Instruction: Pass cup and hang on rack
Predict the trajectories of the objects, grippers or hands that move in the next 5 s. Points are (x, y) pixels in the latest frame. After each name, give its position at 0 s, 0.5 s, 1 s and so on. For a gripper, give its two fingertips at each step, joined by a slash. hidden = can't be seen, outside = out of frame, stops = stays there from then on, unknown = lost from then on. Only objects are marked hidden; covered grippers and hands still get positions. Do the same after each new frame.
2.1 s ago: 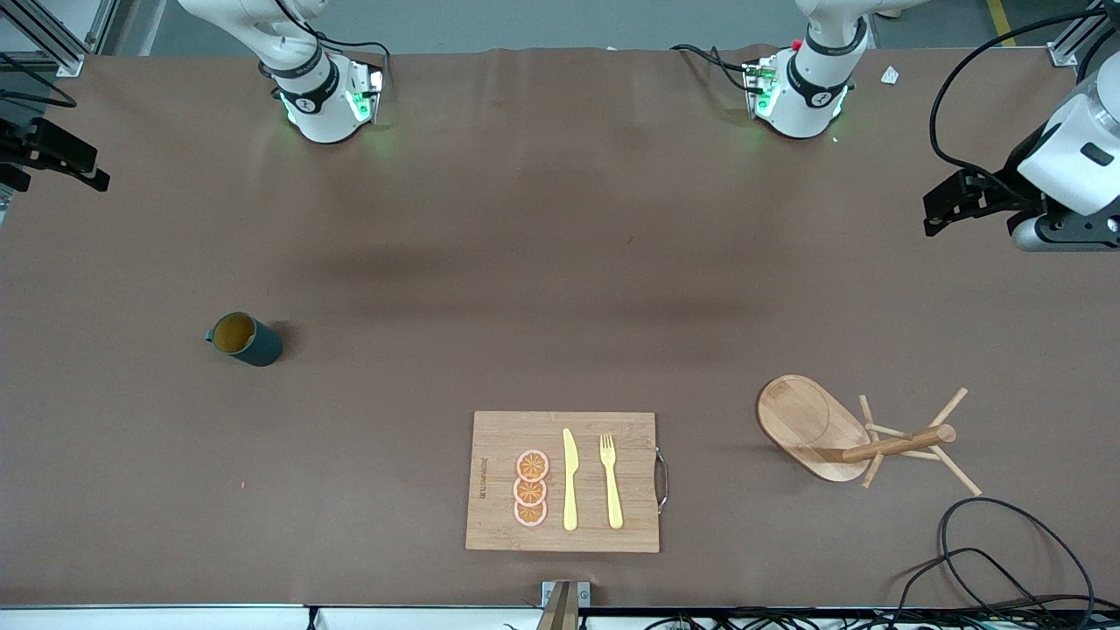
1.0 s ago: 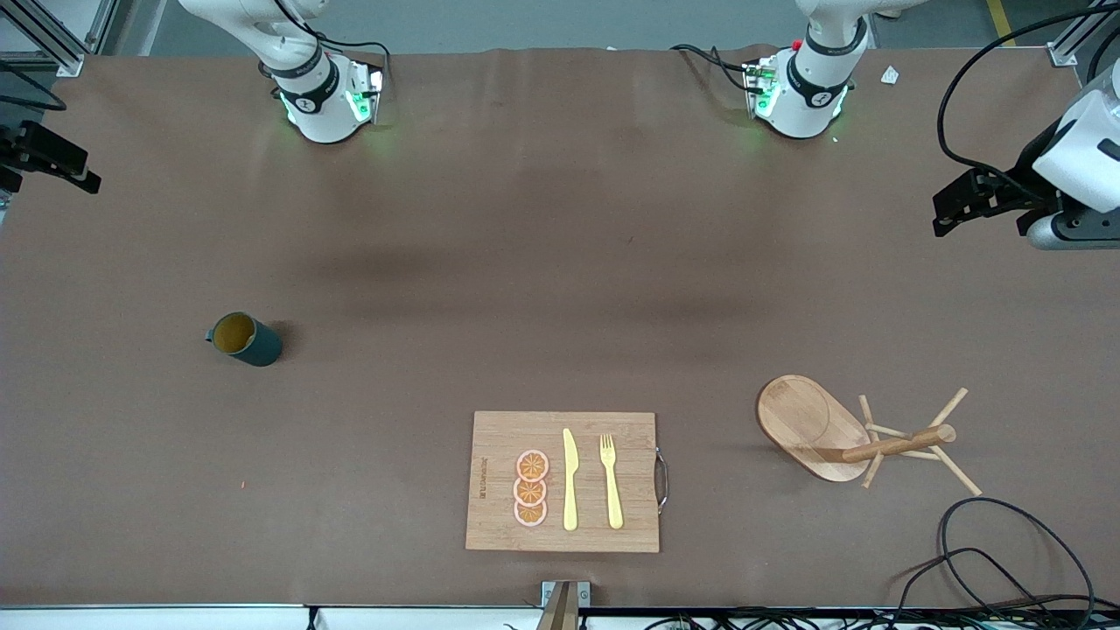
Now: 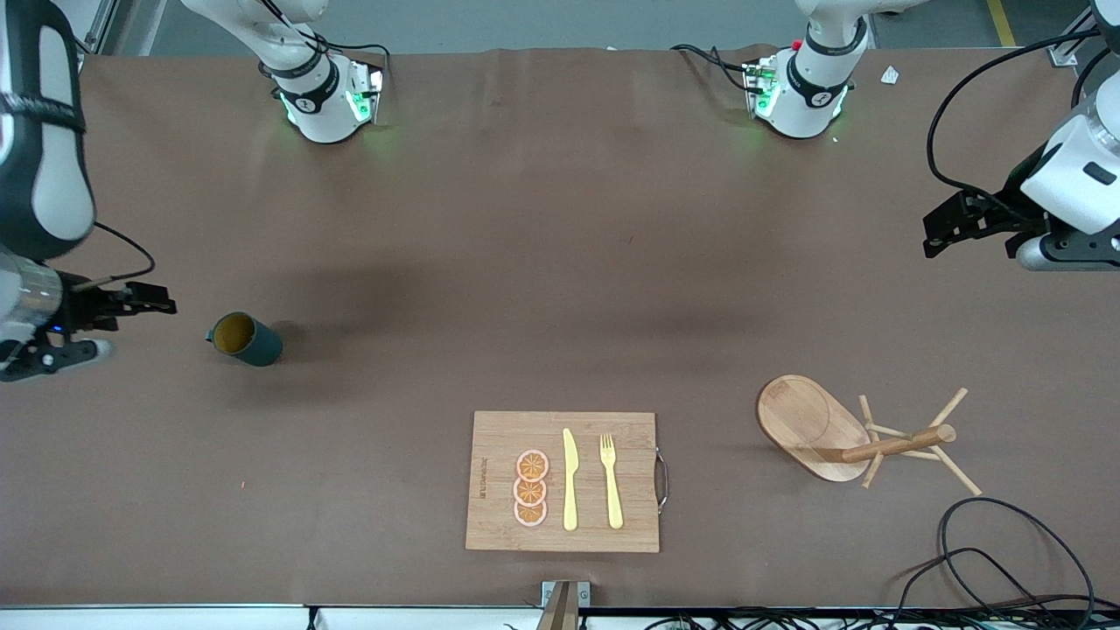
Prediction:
teal mug with yellow interior: (247, 340) (247, 340) (248, 340) (266, 335) (298, 326) (353, 315) (446, 300) (517, 290) (550, 290) (572, 290) (572, 290)
robot's right gripper: (116, 324)/(171, 308) (171, 343)/(217, 323) (200, 352)/(241, 331) (223, 350)/(232, 345) (239, 339)/(241, 338) (328, 317)/(330, 317) (438, 295)/(440, 295) (503, 288)/(505, 288) (539, 287)/(541, 288) (555, 282)/(557, 283) (552, 282)/(561, 284)

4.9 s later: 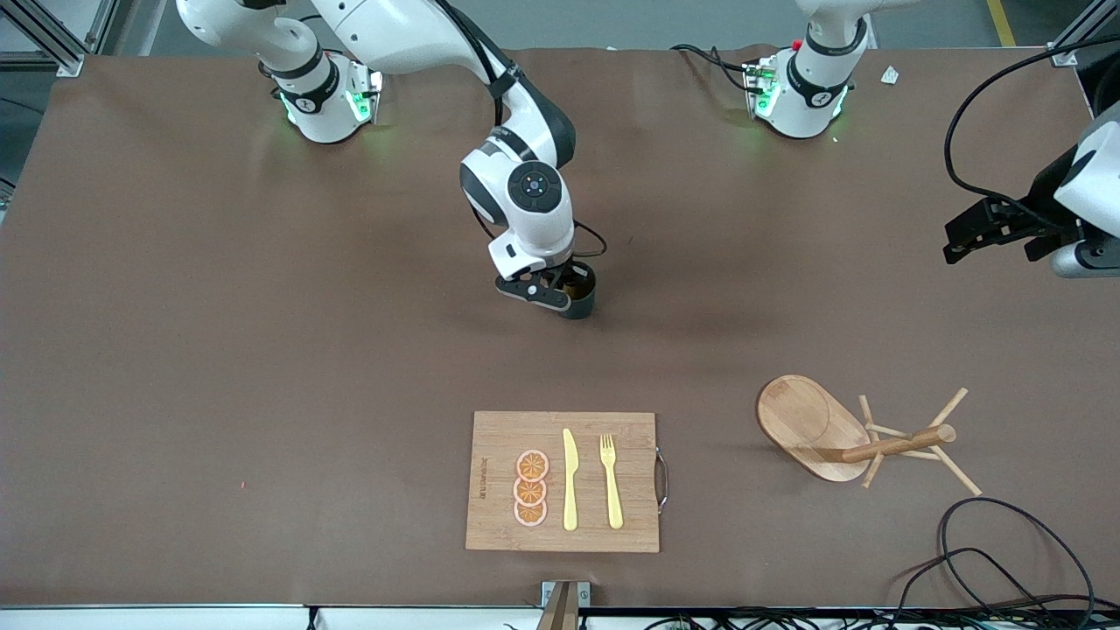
robot's left gripper: (950, 258)/(1025, 255) (934, 256)/(1009, 255) (854, 245)/(928, 244) (699, 247)/(765, 234) (571, 241)/(620, 217) (529, 245)/(571, 220) (523, 259)/(562, 238) (534, 265)/(566, 246) (543, 278)/(572, 259) (546, 283)/(574, 264) (553, 289)/(579, 271)
robot's right gripper: (553, 282)/(560, 284) (532, 279)/(571, 290) (398, 289)/(453, 289) (205, 300)/(263, 297) (98, 282)/(161, 281) (69, 278)/(136, 278) (73, 264)/(140, 264) (67, 243)/(137, 242) (72, 204)/(142, 202) (47, 177)/(122, 175) (42, 176)/(116, 176)

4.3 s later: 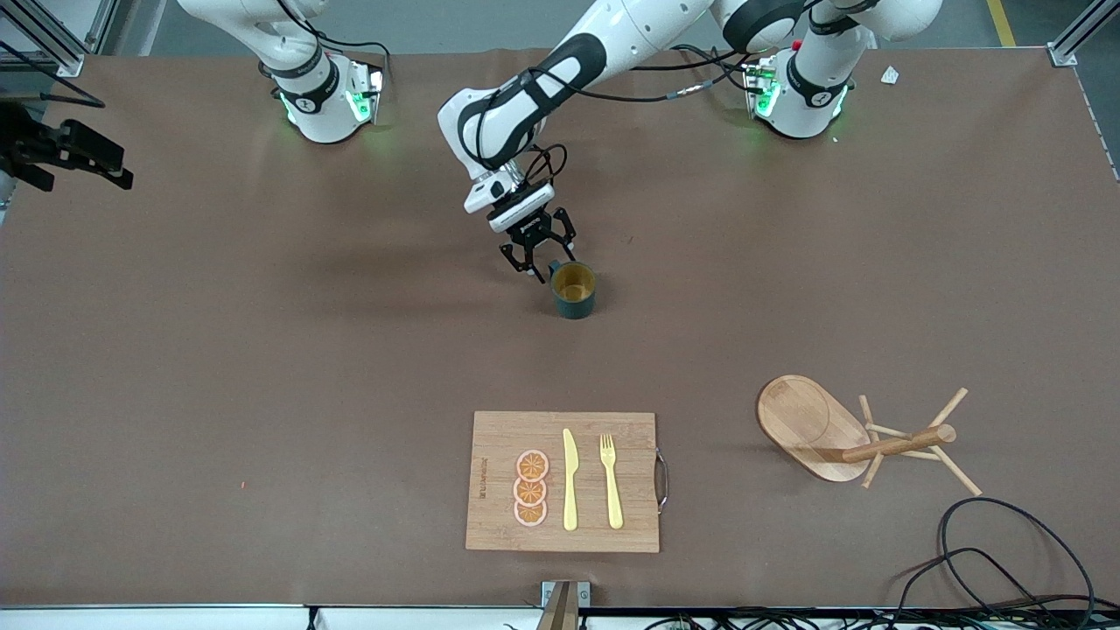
teal mug with yellow interior: (572, 290) (576, 294) (580, 298) (584, 300) (595, 297) (606, 293) (642, 294) (700, 305) (740, 325) (787, 351) (817, 374)
robot's left gripper: (544, 281)/(573, 262) (548, 284)/(575, 266) (558, 292)/(580, 275) (565, 289)/(576, 281) (563, 289)/(571, 283) (565, 285)/(574, 278) (616, 273)/(625, 263) (681, 285)/(688, 274) (727, 314)/(732, 301) (793, 338)/(795, 324) (834, 371)/(833, 356)

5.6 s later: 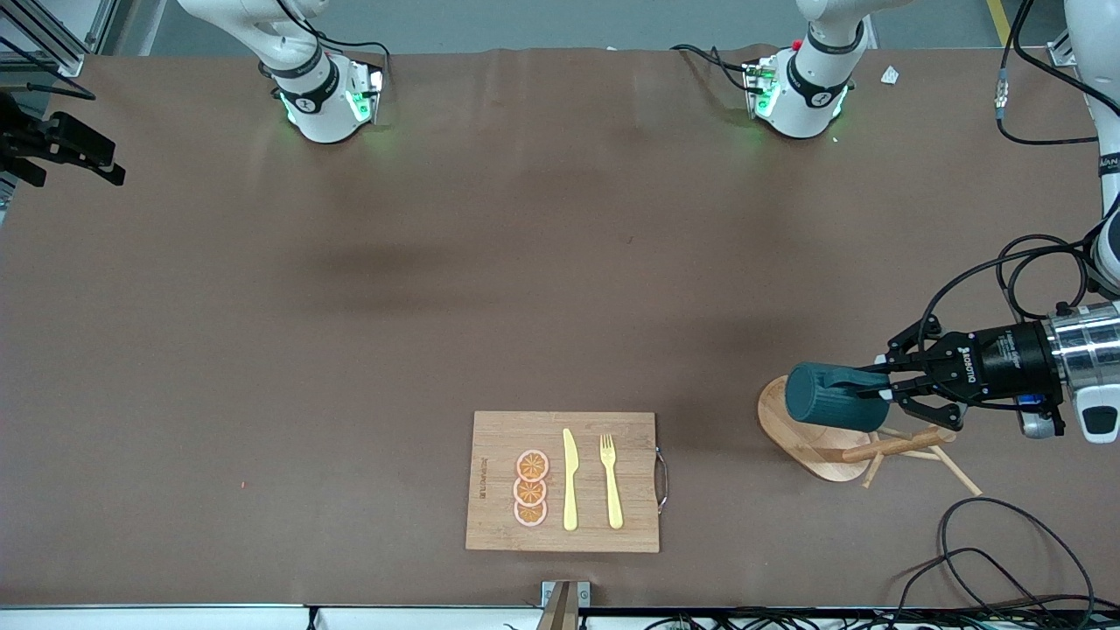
teal mug with yellow interior: (837, 397) (843, 413) (850, 424) (861, 431) stops
robot's left gripper: (858, 392)/(856, 377) (861, 407)/(858, 392) (873, 423)/(869, 408) (886, 429)/(881, 414) (892, 432)/(887, 417) (897, 433)/(892, 419) (900, 434)/(896, 420) (901, 434)/(897, 420) (902, 442)/(893, 413) (922, 452)/(901, 389) (881, 403)/(886, 345)

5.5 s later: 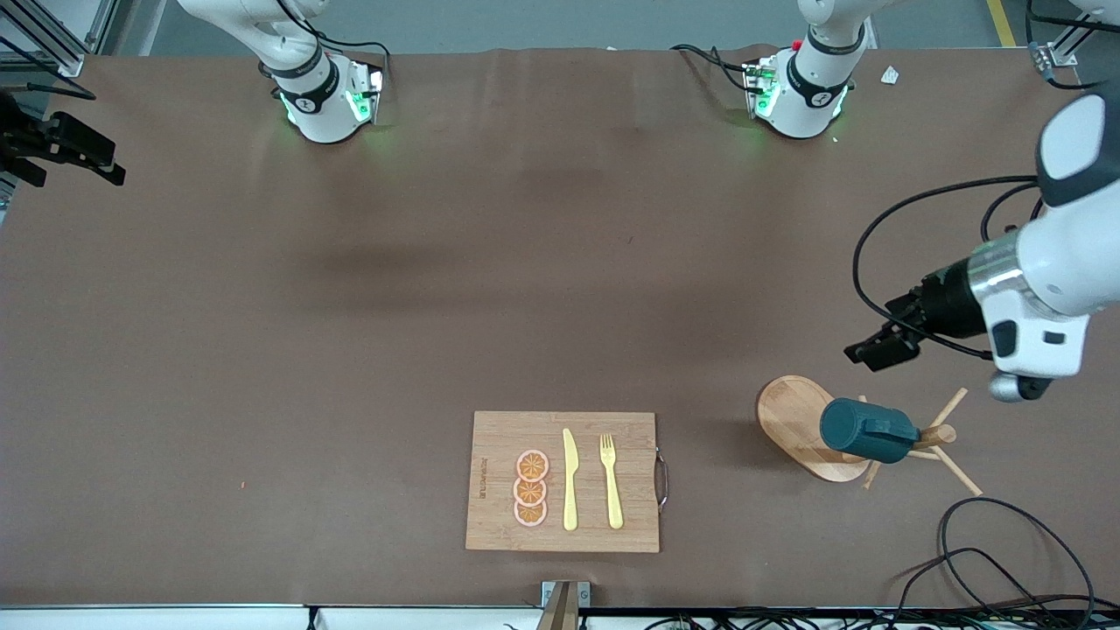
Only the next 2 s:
robot's left gripper: (852, 353)/(889, 311) (888, 312)/(954, 292) (952, 259)/(1031, 247) (946, 206)/(1021, 195) (930, 188)/(1004, 180)

